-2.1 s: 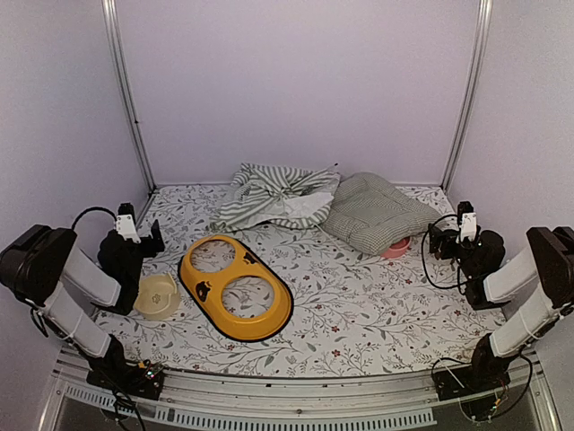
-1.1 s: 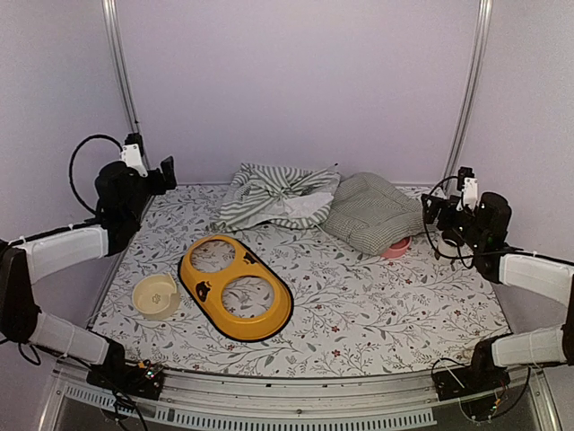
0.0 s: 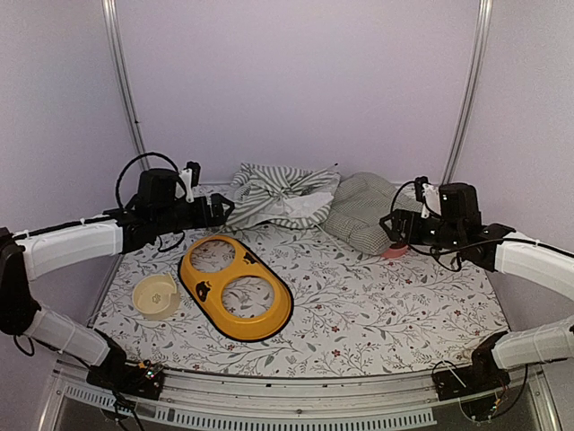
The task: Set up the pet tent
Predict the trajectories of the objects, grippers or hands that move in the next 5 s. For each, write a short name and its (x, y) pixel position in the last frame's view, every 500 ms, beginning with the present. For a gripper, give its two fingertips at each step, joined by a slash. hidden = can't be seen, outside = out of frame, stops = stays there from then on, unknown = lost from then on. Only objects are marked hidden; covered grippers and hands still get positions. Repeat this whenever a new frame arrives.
green and white striped pet tent with poles: (279, 197) (279, 197) (279, 197) (279, 197) (279, 197) (279, 197) (279, 197) (278, 199) (275, 203) (272, 207) (269, 211)
robot's left gripper: (205, 210)/(234, 206) (211, 212)/(240, 208) (201, 220)/(230, 218) (227, 222)/(250, 213) (265, 235)/(285, 226) (288, 236)/(304, 230) (299, 224)/(310, 220) (301, 222)/(307, 220) (301, 226)/(301, 226) (299, 240)/(299, 240) (292, 255)/(292, 255)
robot's right gripper: (380, 222)/(407, 226) (351, 221)/(379, 222) (362, 218)/(390, 219) (354, 246)/(378, 242) (355, 280)/(374, 275) (359, 285)/(370, 282) (360, 278)/(362, 277) (359, 274)/(360, 274) (357, 273)/(357, 273) (340, 272)/(341, 272) (328, 280)/(341, 276)

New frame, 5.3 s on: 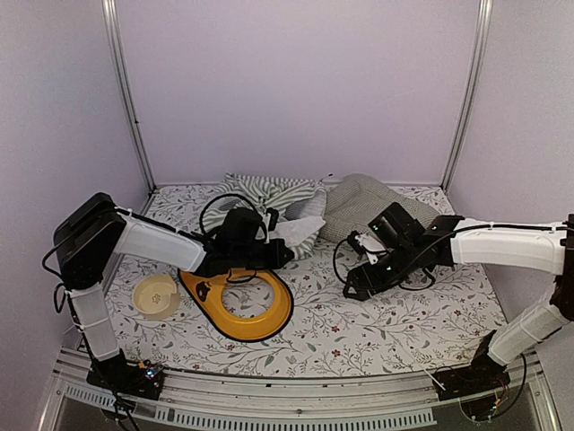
green and white striped pet tent with poles: (266, 214) (265, 215) (264, 215) (264, 215) (264, 215) (264, 215) (261, 215) (243, 210) (230, 207) (226, 203) (227, 201)
robot's left gripper: (292, 255)/(292, 255) (289, 255)/(289, 255) (286, 251)/(286, 251) (283, 251)/(283, 251) (283, 251)/(283, 251) (283, 251)/(283, 251) (281, 249)/(281, 249) (271, 243)/(272, 243) (249, 233)/(261, 231) (255, 254)/(272, 252) (256, 242)/(280, 237)
robot's right gripper: (344, 295)/(368, 286) (373, 334)/(395, 323) (397, 362)/(411, 356) (404, 373)/(415, 368) (409, 379)/(416, 375) (410, 381)/(415, 379) (409, 379)/(409, 379) (368, 350)/(369, 350) (356, 335)/(356, 335) (348, 328)/(349, 327) (347, 325)/(347, 325)

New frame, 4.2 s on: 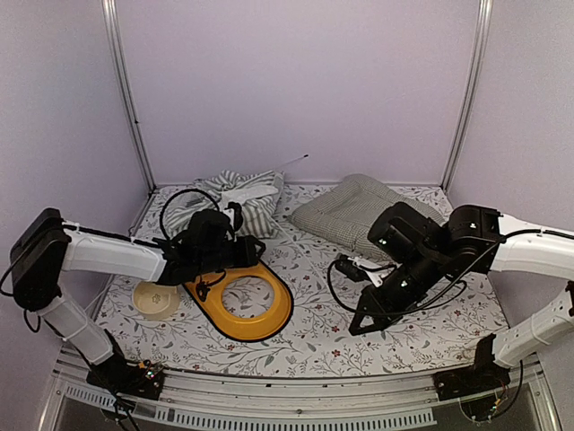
green and white striped pet tent with poles: (226, 205) (226, 202) (227, 200) (244, 190) (267, 178) (270, 177) (268, 179) (266, 181) (265, 183) stops
robot's left gripper: (250, 248)/(264, 246) (259, 247)/(280, 243) (256, 238)/(280, 232) (277, 231)/(277, 231) (302, 219)/(302, 219) (301, 242)/(301, 242) (292, 265)/(292, 265) (284, 280)/(284, 280) (279, 290)/(279, 290) (274, 293)/(274, 293) (270, 296)/(270, 296)
robot's right gripper: (352, 331)/(352, 331) (347, 326)/(348, 326) (346, 325)/(347, 325) (345, 320)/(345, 320) (337, 302)/(338, 301) (325, 290)/(325, 290) (309, 293)/(310, 293) (286, 284)/(287, 284) (269, 262)/(269, 262) (263, 257)/(264, 257) (257, 255)/(257, 255)

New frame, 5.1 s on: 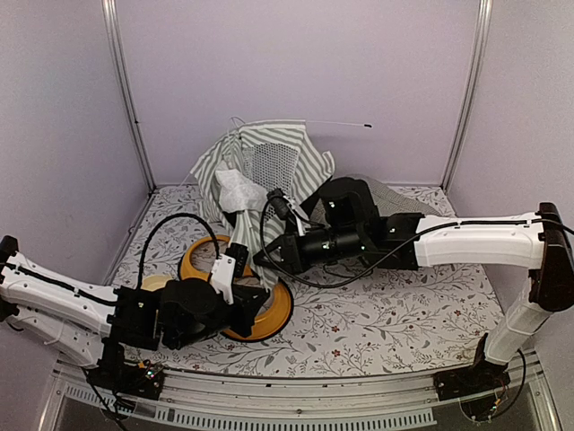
green and white striped pet tent with poles: (261, 185) (253, 175) (244, 166) (236, 156) (208, 196) (213, 208) stops
robot's left gripper: (270, 297)/(270, 297) (274, 279)/(274, 279) (283, 244)/(283, 244) (288, 217)/(288, 217) (265, 295)/(265, 295) (263, 302)/(263, 302) (257, 308)/(257, 308) (257, 310)/(257, 310) (257, 312)/(257, 312) (255, 313)/(255, 313) (254, 315)/(254, 315)
robot's right gripper: (257, 256)/(257, 256) (260, 233)/(261, 232) (276, 199)/(276, 199) (281, 172)/(281, 172) (266, 247)/(266, 247) (257, 268)/(257, 268) (236, 279)/(236, 279) (225, 280)/(226, 280) (222, 278)/(222, 278) stops

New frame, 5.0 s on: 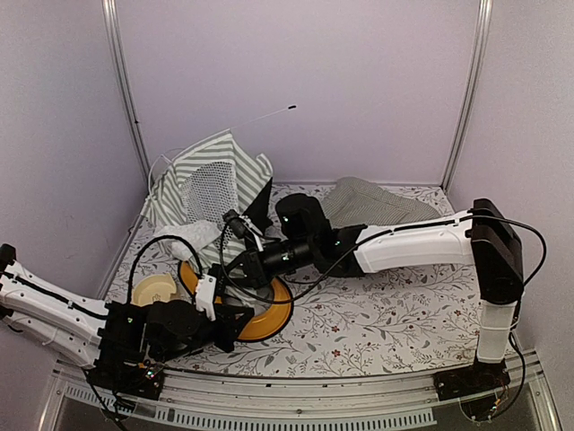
green and white striped pet tent with poles: (210, 207) (224, 244) (232, 261) (233, 259) (233, 258) (233, 258) (233, 258) (224, 245) (211, 231) (208, 226) (208, 227)
robot's left gripper: (254, 315)/(254, 315) (262, 344)/(262, 344) (256, 345)/(256, 345) (259, 353)/(259, 353) (268, 357)/(268, 357) (267, 357)/(267, 357) (268, 354)/(268, 354) (269, 325)/(269, 325) (249, 289)/(249, 289) (257, 297)/(257, 297) (258, 301)/(258, 301)
robot's right gripper: (219, 275)/(219, 275) (225, 232)/(225, 232) (241, 242)/(246, 240) (292, 324)/(302, 314) (330, 402)/(340, 389) outside/(347, 426) outside (298, 379)/(298, 379) (276, 335)/(276, 335) (281, 340)/(281, 340) (289, 343)/(302, 338)

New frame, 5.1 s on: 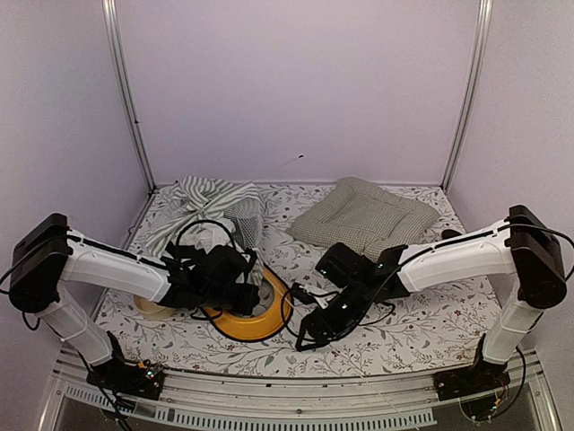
green and white striped pet tent with poles: (208, 227) (209, 227) (209, 228) (209, 228) (209, 228) (209, 228) (208, 228) (205, 227) (200, 225) (196, 223) (196, 223)
robot's left gripper: (258, 301)/(258, 301) (256, 304)/(256, 304) (255, 305)/(255, 305) (256, 305)/(256, 305) (256, 305)/(256, 305) (256, 304)/(256, 304) (254, 303)/(254, 303) (248, 297)/(248, 297) (233, 287)/(240, 287) (229, 282)/(245, 283) (234, 272)/(253, 276)
robot's right gripper: (298, 348)/(316, 339) (321, 357)/(341, 344) (345, 376)/(361, 362) (372, 410)/(381, 396) (385, 426)/(391, 417) (388, 428)/(392, 421) (383, 423)/(383, 423) (355, 404)/(355, 404) (346, 400)/(346, 400) stops

